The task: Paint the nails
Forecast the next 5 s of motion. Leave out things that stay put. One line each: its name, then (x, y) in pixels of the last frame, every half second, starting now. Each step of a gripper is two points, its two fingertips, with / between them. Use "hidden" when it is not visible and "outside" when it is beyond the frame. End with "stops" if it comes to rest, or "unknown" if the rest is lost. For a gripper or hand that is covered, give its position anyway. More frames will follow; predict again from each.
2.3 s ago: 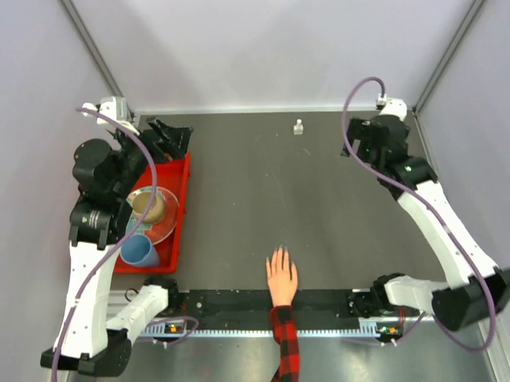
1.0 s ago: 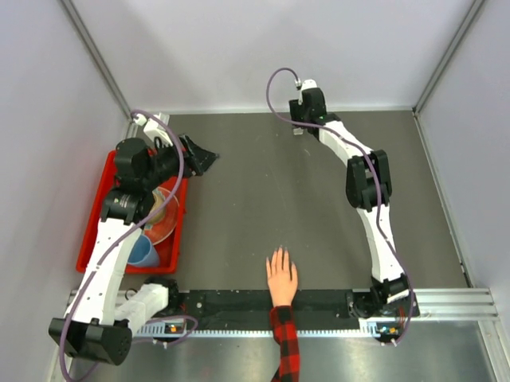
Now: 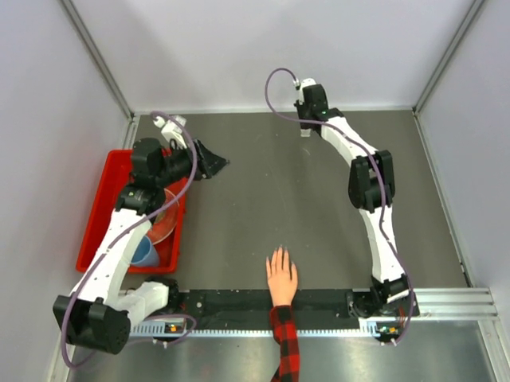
nail polish bottle: (305, 132) (282, 157) (271, 183) (266, 190) (262, 191) (261, 192) (259, 192) (254, 189) (250, 183) (249, 184) (254, 206)
robot's left gripper: (218, 162)/(230, 161) (262, 178)/(271, 190) (263, 187)/(268, 199) (263, 186)/(268, 199) (264, 186)/(268, 198) (263, 185)/(269, 200) (265, 189)/(269, 198) (265, 185)/(267, 190) (257, 176)/(261, 182) (256, 179)/(260, 184) (270, 220)/(269, 226)
robot's right gripper: (303, 123)/(306, 122) (290, 129)/(292, 128) (269, 174)/(272, 172) (267, 175)/(270, 174) (263, 177)/(266, 177) (262, 179)/(265, 178) (260, 179)/(263, 178) (252, 185)/(275, 174) (254, 172)/(265, 169) (253, 174)/(256, 173) (261, 212)/(262, 209)

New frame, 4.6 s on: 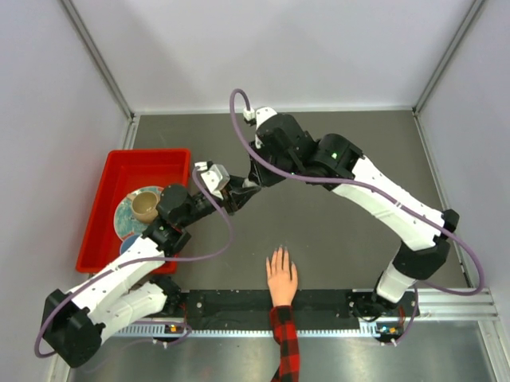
nail polish bottle: (249, 185) (256, 215) (248, 201) (239, 191) (242, 197) (251, 229) (247, 208) (240, 193) (236, 191) (240, 200) (245, 227)
white brush cap: hidden (261, 215) (250, 193) hidden hidden (258, 229) (253, 199) hidden hidden hidden (249, 225)
robot's left gripper: (257, 182)/(260, 187) (268, 228)/(266, 234) (253, 198)/(255, 204) (245, 189)/(249, 194) (244, 192)/(248, 197) (263, 238)/(261, 244) (258, 211)/(259, 218) (245, 191)/(249, 196) (242, 188)/(246, 193) (245, 195)/(249, 199) (258, 240)/(255, 247)
robot's right gripper: (252, 177)/(255, 176) (260, 217)/(260, 214) (258, 191)/(273, 182) (242, 181)/(255, 178) (241, 183)/(242, 183) (256, 226)/(256, 224) (246, 211)/(256, 190) (240, 183)/(247, 180) (239, 184)/(246, 182) (240, 187)/(241, 186) (247, 230)/(247, 228)

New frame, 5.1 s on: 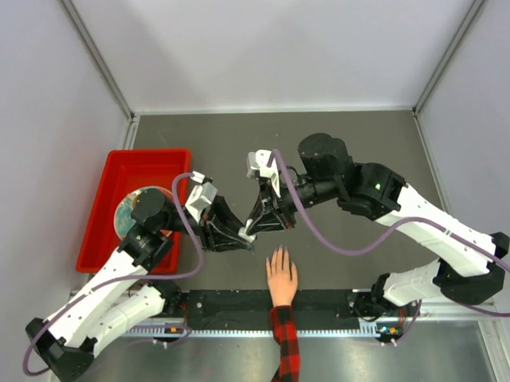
nail polish bottle: (246, 235) (241, 199) (239, 199) (238, 200) (240, 207) (242, 225) (242, 199) (241, 196) (247, 237) (241, 212) (236, 196)
white brush cap: (249, 225) (245, 189) hidden hidden hidden (248, 218) hidden hidden (249, 230) hidden hidden
robot's left gripper: (257, 238)/(255, 245) (249, 198)/(252, 204) (246, 197)/(250, 202) (245, 197)/(248, 202) (254, 215)/(255, 221) (253, 238)/(252, 246) (249, 196)/(252, 201) (248, 195)/(251, 201) (259, 240)/(257, 247) (255, 215)/(256, 222) (239, 188)/(244, 193)
robot's right gripper: (246, 229)/(246, 225) (244, 192)/(258, 185) (234, 189)/(242, 186) (238, 190)/(248, 186) (243, 207)/(245, 206) (241, 240)/(240, 222) (243, 184)/(256, 176) (245, 186)/(246, 185) (247, 228)/(247, 226) (238, 220)/(243, 203) (233, 182)/(244, 176)

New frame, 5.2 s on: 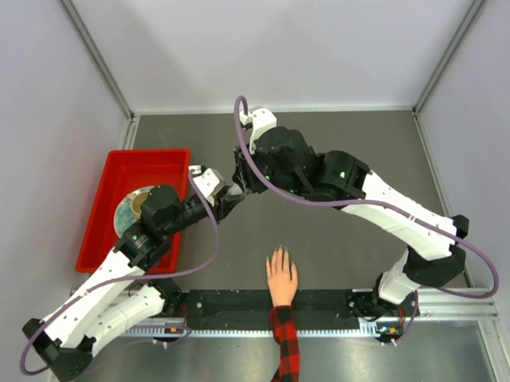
nail polish bottle: (234, 190) (234, 192) (234, 193) (233, 193) (237, 206) (239, 216) (238, 208) (237, 199) (238, 199) (239, 200) (242, 207)
robot's left gripper: (239, 191)/(243, 196) (239, 191)/(243, 196) (239, 191)/(244, 196) (239, 192)/(244, 197) (242, 203)/(245, 209) (246, 218)/(248, 225) (242, 201)/(245, 207) (243, 199)/(247, 205) (244, 199)/(247, 204) (245, 199)/(248, 205) (249, 203)/(252, 209)
robot's right gripper: (234, 176)/(245, 171) (226, 177)/(235, 174) (229, 182)/(242, 177) (234, 182)/(239, 180) (237, 194)/(238, 193) (237, 212)/(236, 210) (239, 193)/(249, 184) (237, 185)/(245, 181) (234, 188)/(245, 182) (239, 187)/(241, 186) (240, 193)/(241, 192)

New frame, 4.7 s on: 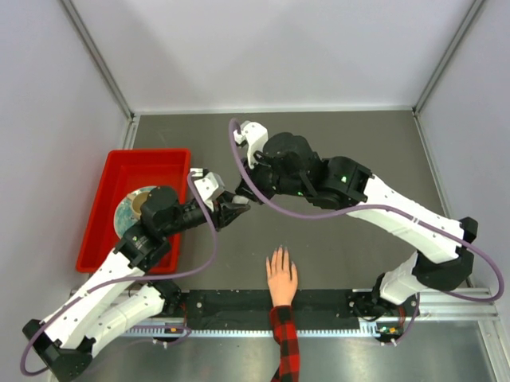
nail polish bottle: (240, 201) (243, 211) (242, 215) (235, 199) (234, 196) (233, 197) (234, 205) (238, 212) (240, 218) stops
white brush cap: hidden hidden (245, 208) (238, 191) hidden hidden (235, 195) (240, 204) (242, 209) (242, 204) (243, 202)
robot's left gripper: (246, 200)/(249, 206) (253, 215)/(255, 222) (252, 220)/(253, 227) (241, 198)/(244, 203) (239, 195)/(243, 200) (239, 195)/(243, 201) (242, 202)/(245, 208) (246, 210)/(248, 217) (249, 218)/(251, 225) stops
robot's right gripper: (239, 188)/(240, 187) (242, 209)/(242, 207) (242, 226)/(235, 200) (248, 182)/(263, 172) (234, 186)/(244, 181) (233, 188)/(235, 187) (233, 197)/(234, 195) (238, 206)/(238, 204) (241, 212)/(240, 211) (240, 205)/(240, 204) (241, 204)/(240, 202)

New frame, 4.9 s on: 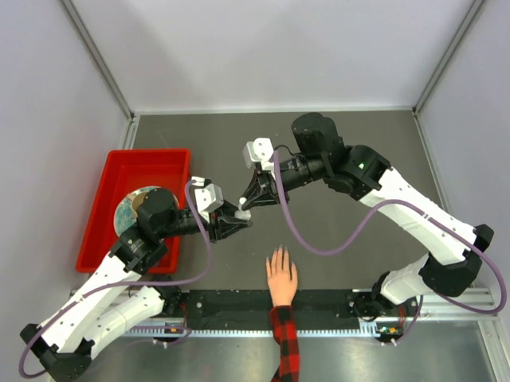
nail polish bottle: (242, 215) (242, 214) (242, 214) (242, 214) (238, 211) (232, 195) (232, 174) (236, 152) (233, 140) (233, 136) (233, 135)
white brush cap: (242, 202) (244, 202) (246, 201) (248, 200) (260, 194) (280, 198) (288, 212) (286, 226) (285, 234) hidden hidden
robot's left gripper: (250, 216)/(252, 222) (250, 216)/(252, 222) (250, 215)/(252, 222) (250, 215)/(252, 222) (248, 214)/(251, 220) (237, 196)/(241, 202) (245, 174)/(250, 179) (249, 152)/(254, 156) (237, 140)/(242, 143) stops
robot's right gripper: (241, 204)/(240, 203) (244, 203)/(243, 202) (244, 202)/(244, 201) (247, 201)/(246, 199) (250, 194)/(250, 192) (282, 188)/(283, 187) (290, 217)/(291, 216) (287, 231)/(288, 230) (285, 234)/(286, 233) (285, 236)/(286, 235) (285, 239)/(286, 239)

